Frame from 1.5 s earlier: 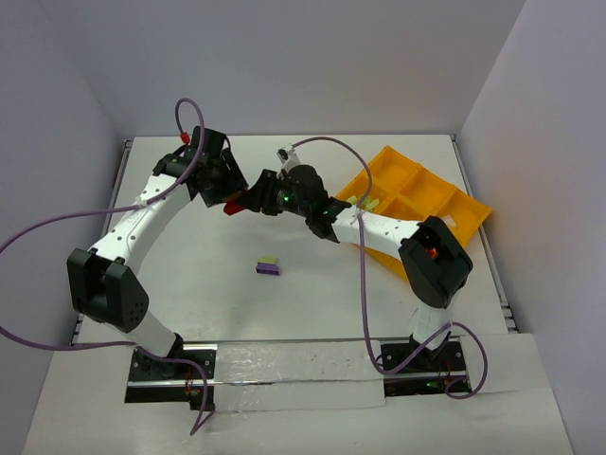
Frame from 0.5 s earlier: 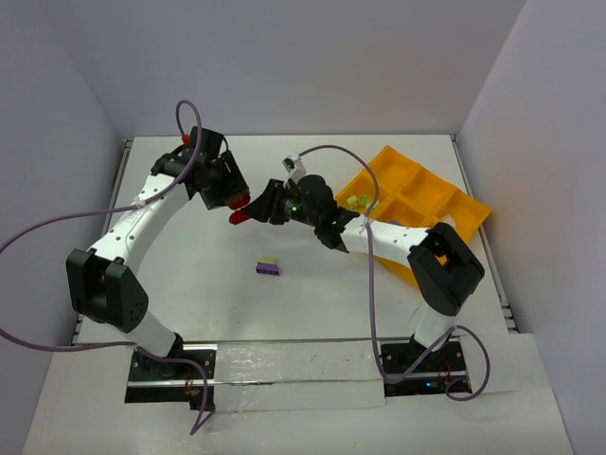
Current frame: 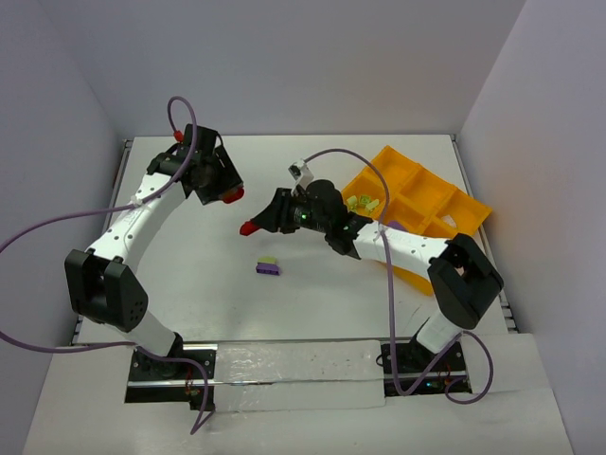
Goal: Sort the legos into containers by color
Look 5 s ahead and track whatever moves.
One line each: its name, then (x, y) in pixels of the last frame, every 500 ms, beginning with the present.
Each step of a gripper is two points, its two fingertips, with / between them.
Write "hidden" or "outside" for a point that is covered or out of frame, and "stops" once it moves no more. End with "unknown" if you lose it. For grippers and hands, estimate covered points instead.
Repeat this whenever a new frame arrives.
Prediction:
red rectangular lego brick: (250, 227) (329, 224) (408, 221) (430, 247) (421, 261) hidden hidden hidden hidden hidden hidden
red rounded lego piece: (232, 193) (238, 195) (244, 196) (269, 203) (278, 199) (286, 196) (287, 195) (286, 194) (283, 194) (296, 196) (318, 200)
robot's left gripper: (221, 197)/(240, 185) (220, 197)/(240, 185) (227, 196)/(247, 186) (261, 205)/(282, 198) (270, 201)/(291, 195) (276, 198)/(296, 188) (282, 198)/(300, 184) (282, 198)/(298, 183) (281, 198)/(297, 183) (276, 200)/(299, 179) (254, 189)/(280, 172)
robot's right gripper: (253, 221)/(260, 220) (316, 200)/(326, 201) (420, 200)/(431, 207) (437, 241)/(446, 249) (418, 219)/(439, 235) (296, 209)/(319, 207) (283, 196)/(305, 197) (284, 195)/(304, 200) (281, 189)/(289, 192) (284, 191)/(293, 193) (369, 203)/(378, 209)

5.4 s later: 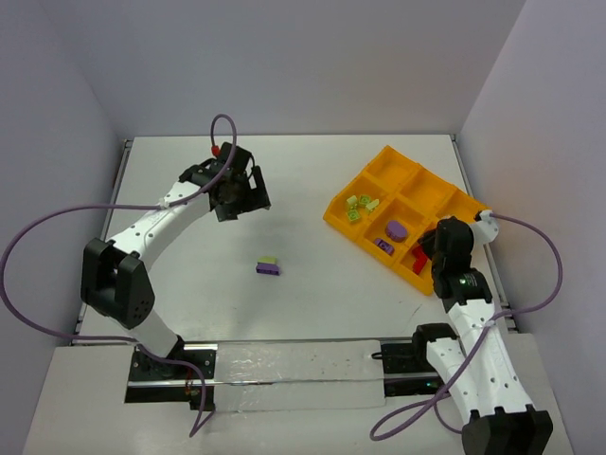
lime green lego brick: (268, 261) (268, 261) (268, 261) (268, 261) (268, 261) (268, 252) (271, 236) (274, 225) stops
purple rectangular lego brick: (268, 269) (268, 269) (268, 269) (268, 269) (268, 269) (266, 260) (267, 243) (268, 231) stops
robot's left gripper: (237, 216)/(266, 207) (234, 217)/(264, 208) (215, 214)/(244, 200) (189, 213)/(217, 196) (193, 219)/(221, 202) (196, 219)/(224, 202) (230, 239)/(250, 220) (254, 233)/(265, 217) (257, 232)/(266, 218) (259, 225)/(267, 215) (261, 225)/(266, 219)
robot's right gripper: (429, 233)/(437, 242) (428, 234)/(448, 254) (350, 214)/(376, 216) (267, 268)/(284, 254) (269, 273)/(280, 264) (271, 267)/(275, 264) (275, 245)/(279, 243) (273, 238)/(277, 237) stops

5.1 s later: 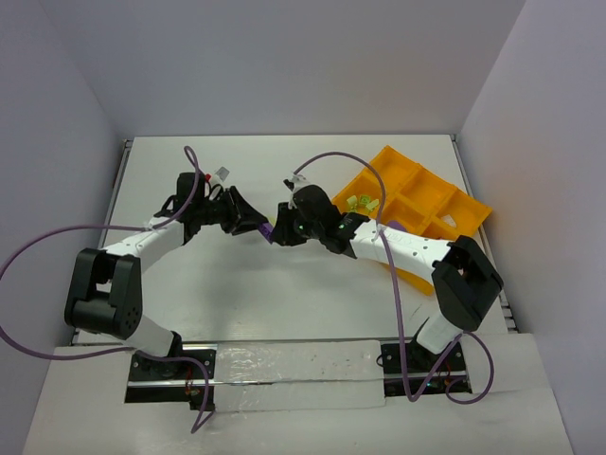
lime green lego brick: (275, 225) (275, 225) (278, 216) (277, 214) (277, 214) (292, 209) (326, 200) (348, 210) (351, 223) stops
purple rectangular lego brick: (268, 231) (269, 231) (271, 224) (270, 222) (269, 224) (270, 225) (271, 223) (281, 218) (311, 213) (367, 210) (381, 221)
robot's left gripper: (262, 225)/(267, 219) (264, 225)/(269, 219) (268, 210)/(270, 208) (268, 209)/(269, 208) (267, 209)/(269, 207) (267, 213)/(269, 212) (264, 206)/(267, 204) (276, 203)/(281, 200) (305, 199)/(311, 196) (370, 201)/(377, 199) (381, 206)/(398, 199)
robot's right gripper: (271, 237)/(276, 236) (286, 217)/(303, 217) (285, 214)/(294, 215) (280, 213)/(284, 216) (271, 218)/(272, 220) (293, 212)/(295, 216) (332, 192)/(341, 196) (347, 198)/(366, 203) (366, 170)/(395, 179) (412, 173)/(442, 188) (420, 175)/(452, 190)

